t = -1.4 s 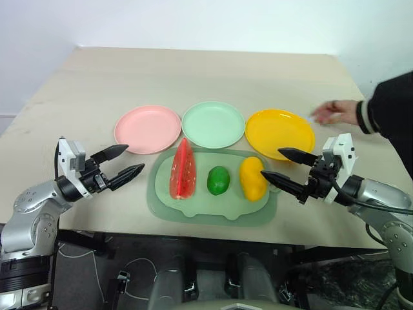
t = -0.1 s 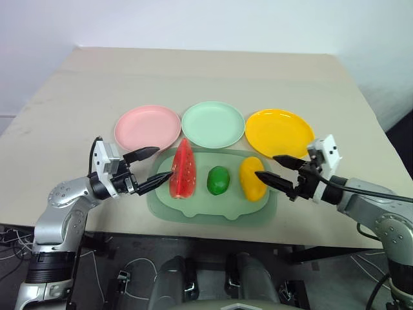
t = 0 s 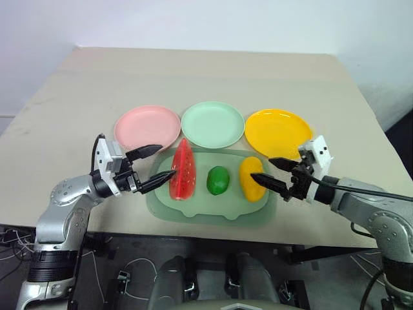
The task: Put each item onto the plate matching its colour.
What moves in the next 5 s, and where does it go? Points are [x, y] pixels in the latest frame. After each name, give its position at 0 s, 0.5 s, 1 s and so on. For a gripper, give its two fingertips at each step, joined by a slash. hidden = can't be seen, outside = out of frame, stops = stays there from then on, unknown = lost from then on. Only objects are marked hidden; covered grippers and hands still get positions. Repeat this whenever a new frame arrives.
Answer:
yellow mango: [253, 179] [260, 161] [267, 143] [275, 130] [275, 130] [275, 130] [275, 129] [275, 129] [275, 129] hidden hidden
green lime: [218, 180] [218, 180] [218, 180] [216, 180] [216, 180] [216, 180] [216, 180] [217, 177] [219, 174] [218, 142] [215, 132]
left gripper: [163, 147]/[176, 171] [162, 146]/[176, 170] [162, 146]/[177, 170] [160, 145]/[176, 169] [159, 146]/[175, 170] [159, 147]/[175, 171] [158, 148]/[174, 172] [157, 147]/[173, 171] [156, 147]/[172, 169] [153, 145]/[170, 168] [151, 143]/[168, 166]
right gripper: [268, 160]/[250, 174] [271, 147]/[254, 159] [274, 135]/[258, 144] [278, 128]/[265, 134] [261, 142]/[247, 152] [244, 157]/[229, 169] [228, 169]/[211, 182] [225, 166]/[208, 179] [222, 163]/[205, 176] [220, 127]/[203, 139] [215, 110]/[197, 121]

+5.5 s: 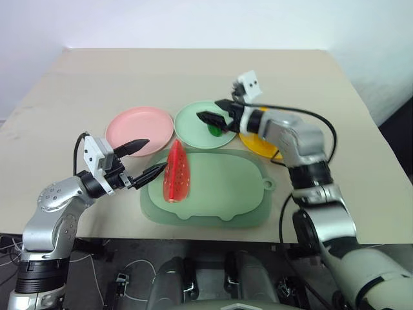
red watermelon slice: [177, 173] [177, 173] [180, 172] [181, 172] [180, 176] [176, 169] [157, 145] [144, 129] [142, 125] stops
left gripper: [150, 140]/[167, 163] [153, 151]/[170, 176] [152, 152]/[174, 172] [157, 151]/[182, 167] [168, 161]/[188, 175] [169, 159]/[184, 167] [150, 138]/[163, 143] [136, 124]/[149, 127] [134, 122]/[149, 126] [138, 123]/[156, 132] [141, 124]/[163, 138]
right gripper: [214, 102]/[196, 114] [240, 129]/[225, 150] [235, 143]/[225, 169] [232, 143]/[222, 171] [236, 142]/[225, 169] [240, 143]/[228, 169] [239, 140]/[227, 167] [237, 137]/[225, 164] [239, 136]/[227, 161] [246, 136]/[232, 159] [252, 135]/[238, 157]

